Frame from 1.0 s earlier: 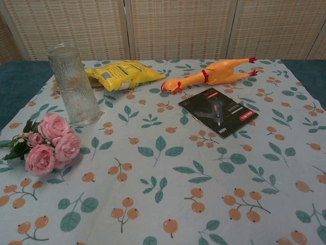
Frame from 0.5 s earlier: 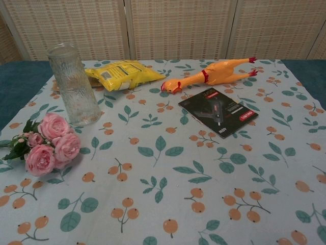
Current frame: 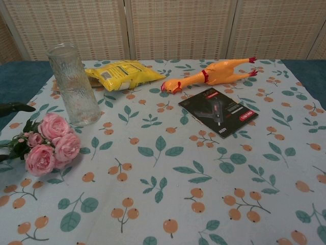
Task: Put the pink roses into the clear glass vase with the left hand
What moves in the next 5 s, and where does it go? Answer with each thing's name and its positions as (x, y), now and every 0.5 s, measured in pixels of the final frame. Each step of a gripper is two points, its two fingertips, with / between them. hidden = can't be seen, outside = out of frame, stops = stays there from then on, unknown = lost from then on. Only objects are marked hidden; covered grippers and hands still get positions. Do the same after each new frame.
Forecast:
pink rose bouquet: (41, 144) (40, 149) (36, 146) (30, 152) (28, 142) (26, 98) (18, 43) (35, 17) (52, 20) (65, 21) (77, 24)
left robot gripper: (35, 109)/(9, 157) (70, 118)/(42, 160) (61, 119)/(34, 160) (49, 125)/(25, 165) (46, 120)/(31, 148) (45, 99)/(34, 128) outside outside outside outside (78, 14)/(83, 24)

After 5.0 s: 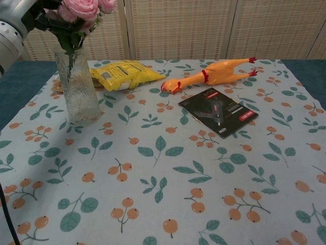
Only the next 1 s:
pink rose bouquet: (77, 24) (68, 27) (66, 27)
left robot gripper: (78, 14)/(83, 24) (61, 9)/(71, 32) (51, 4)/(62, 26)

